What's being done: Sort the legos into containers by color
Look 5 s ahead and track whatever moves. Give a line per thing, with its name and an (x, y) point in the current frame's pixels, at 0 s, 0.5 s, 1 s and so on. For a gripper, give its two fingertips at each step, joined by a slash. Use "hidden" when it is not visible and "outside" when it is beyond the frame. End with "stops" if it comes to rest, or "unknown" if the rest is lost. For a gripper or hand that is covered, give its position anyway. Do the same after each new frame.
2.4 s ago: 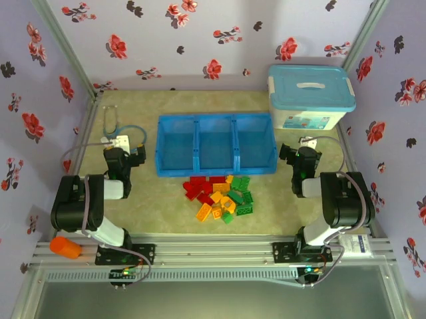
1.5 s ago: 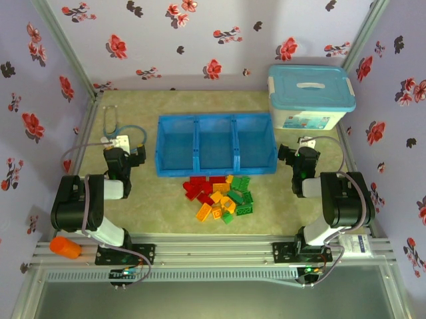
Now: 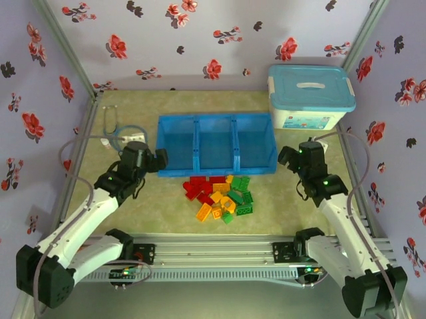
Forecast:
long orange brick: (204, 212) (204, 212) (204, 212) (204, 212) (204, 212) (202, 207) hidden hidden hidden (177, 153) (181, 153)
robot's left gripper: (138, 155)/(161, 151) (182, 192)/(199, 198) (193, 206)/(208, 213) (196, 210)/(211, 218) (200, 211)/(210, 216) (197, 210)/(204, 214) (190, 183)/(196, 185) (169, 151)/(176, 151) (167, 147)/(174, 147) (166, 143)/(182, 141) (164, 135)/(182, 135)
robot's right gripper: (287, 152)/(310, 163) (272, 169)/(292, 176) (264, 176)/(283, 181) (263, 179)/(282, 183) (264, 179)/(282, 184) (264, 181)/(282, 185) (262, 183)/(280, 187) (259, 185)/(277, 189) (256, 188)/(274, 191) (254, 190)/(271, 192) (248, 193)/(263, 193)

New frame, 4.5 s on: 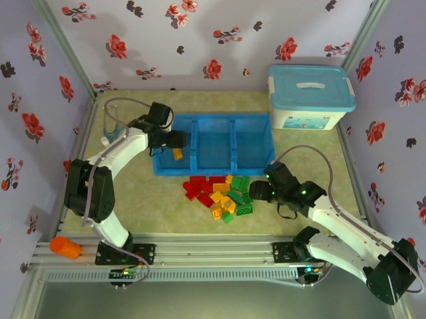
small green brick: (227, 217) (227, 217) hidden hidden hidden hidden hidden hidden hidden hidden (213, 158)
robot's left gripper: (166, 143)/(182, 142) (165, 135)/(182, 134) (155, 169)/(173, 168) (148, 184)/(166, 182) (149, 186)/(166, 184) (151, 188)/(168, 186) (151, 188)/(168, 186) (150, 188)/(168, 186) (152, 190)/(168, 188) (155, 198)/(172, 196) (157, 198)/(173, 196)
robot's right gripper: (254, 190)/(271, 192) (248, 193)/(263, 193) (227, 212)/(243, 205) (217, 216)/(232, 209) (219, 216)/(232, 210) (224, 218)/(236, 213) (224, 220)/(234, 215) (223, 218)/(230, 215) (215, 173)/(221, 171) (213, 155)/(220, 154) (208, 154)/(218, 152)

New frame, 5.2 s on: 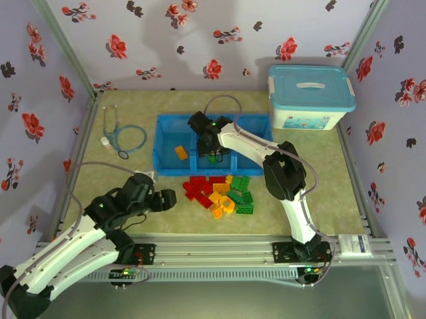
small red brick: (188, 186) hidden hidden hidden hidden hidden hidden hidden hidden hidden (247, 156)
robot's left gripper: (157, 198)/(174, 196) (170, 198)/(185, 197) (178, 186)/(192, 184) (181, 184)/(193, 183) (180, 185)/(188, 183) (176, 188)/(187, 186) (178, 189)/(187, 187) (182, 179)/(190, 178) (223, 136)/(230, 137) (246, 137)/(253, 139) (242, 132)/(259, 136)
robot's right gripper: (206, 152)/(221, 150) (208, 152)/(224, 150) (238, 177)/(253, 177) (244, 178)/(258, 179) (244, 178)/(258, 179) (244, 178)/(258, 179) (245, 180)/(259, 181) (250, 178)/(264, 180) (268, 186)/(283, 189) (268, 187)/(283, 190) (259, 188)/(275, 190)

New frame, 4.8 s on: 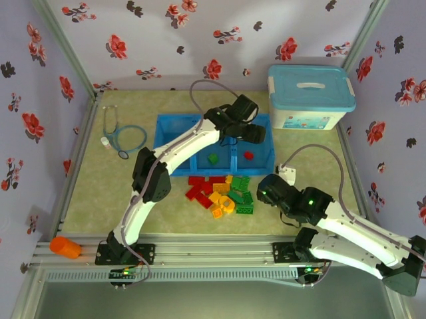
small red brick: (248, 156) (245, 157) (242, 158) (240, 159) (240, 159) (240, 159) (240, 159) hidden hidden hidden hidden
rounded orange brick: (227, 204) hidden hidden hidden hidden hidden hidden hidden hidden hidden (173, 162)
robot's left gripper: (244, 133)/(260, 137) (223, 133)/(241, 136) (175, 175)/(192, 175) (165, 188)/(181, 186) (163, 190)/(180, 188) (162, 191)/(179, 189) (162, 192)/(178, 190) (156, 196)/(172, 194) (152, 200)/(168, 197) (152, 201)/(167, 199) (164, 204)/(180, 204)
robot's right gripper: (264, 187)/(280, 190) (247, 193)/(263, 192) (228, 205)/(243, 202) (219, 206)/(233, 204) (222, 205)/(238, 203) (221, 204)/(237, 203) (223, 204)/(235, 202) (204, 179)/(217, 177) (174, 154)/(186, 151) (166, 152)/(182, 148) (179, 140)/(199, 136)

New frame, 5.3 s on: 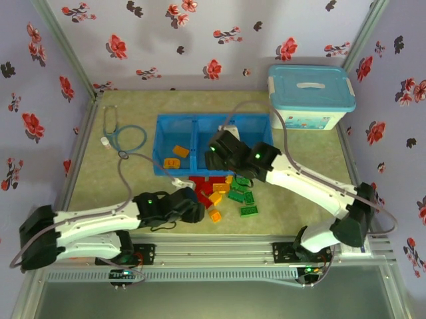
square orange brick: (215, 215) hidden hidden hidden hidden hidden hidden (168, 142) stops
robot's left gripper: (185, 207)/(201, 209) (207, 209)/(223, 213) (209, 214)/(224, 217) (212, 215)/(221, 217) (209, 205)/(218, 206) (173, 155)/(181, 154) (163, 136)/(178, 134) (156, 132)/(173, 128) (152, 169)/(169, 166) (150, 187)/(166, 184) (150, 189)/(166, 186)
robot's right gripper: (212, 157)/(232, 154) (240, 174)/(260, 175) (245, 178)/(265, 180) (246, 179)/(266, 181) (247, 179)/(266, 181) (248, 178)/(267, 181) (247, 179)/(266, 182) (243, 184)/(262, 186) (218, 194)/(237, 192) (207, 197)/(225, 195) (207, 198)/(222, 197)

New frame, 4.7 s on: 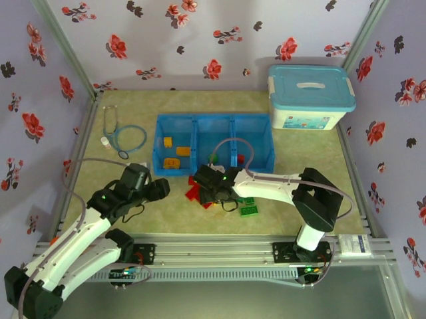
small yellow-orange brick: (215, 198) hidden hidden hidden hidden (174, 152) (173, 151) (173, 148) stops
robot's left gripper: (150, 189)/(166, 185) (149, 190)/(165, 186) (148, 191)/(164, 187) (147, 191)/(163, 187) (145, 191)/(161, 187) (143, 190)/(159, 186) (147, 191)/(163, 188) (173, 198)/(190, 198) (184, 192)/(199, 194) (186, 193)/(196, 194) (178, 196)/(187, 197)
robot's right gripper: (206, 197)/(224, 195) (208, 198)/(221, 197) (211, 198)/(220, 197) (206, 186)/(216, 185) (195, 176)/(204, 175) (167, 149)/(182, 147) (172, 149)/(191, 145) (214, 168)/(234, 166) (234, 176)/(254, 177) stops

